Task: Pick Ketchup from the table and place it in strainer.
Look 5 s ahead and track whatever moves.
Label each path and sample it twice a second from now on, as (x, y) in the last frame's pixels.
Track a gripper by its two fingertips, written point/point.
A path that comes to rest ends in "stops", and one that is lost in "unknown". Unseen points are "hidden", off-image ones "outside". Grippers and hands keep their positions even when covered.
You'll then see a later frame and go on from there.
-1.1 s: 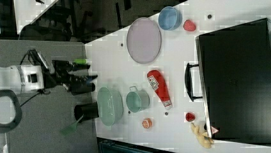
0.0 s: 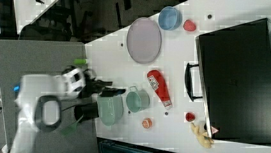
red ketchup bottle: (159, 88) (159, 88) (159, 88) (155, 90) (145, 93) (133, 96) (100, 94) (95, 100) (101, 103) (107, 105) (109, 106)
robot gripper: (113, 84)/(125, 91) (129, 83)/(139, 88) (146, 82)/(152, 84) (151, 82)/(156, 83) (142, 84)/(147, 86) (131, 86)/(136, 88) (98, 85)/(104, 85) (93, 93)/(99, 93) (98, 98)/(102, 98) (102, 103)/(106, 103) (96, 99)/(100, 102)

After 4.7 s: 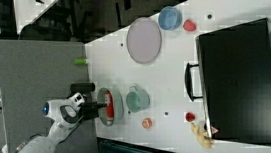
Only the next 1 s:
robot gripper: (104, 105)/(107, 105) (90, 94)/(95, 100) (76, 84)/(82, 95)

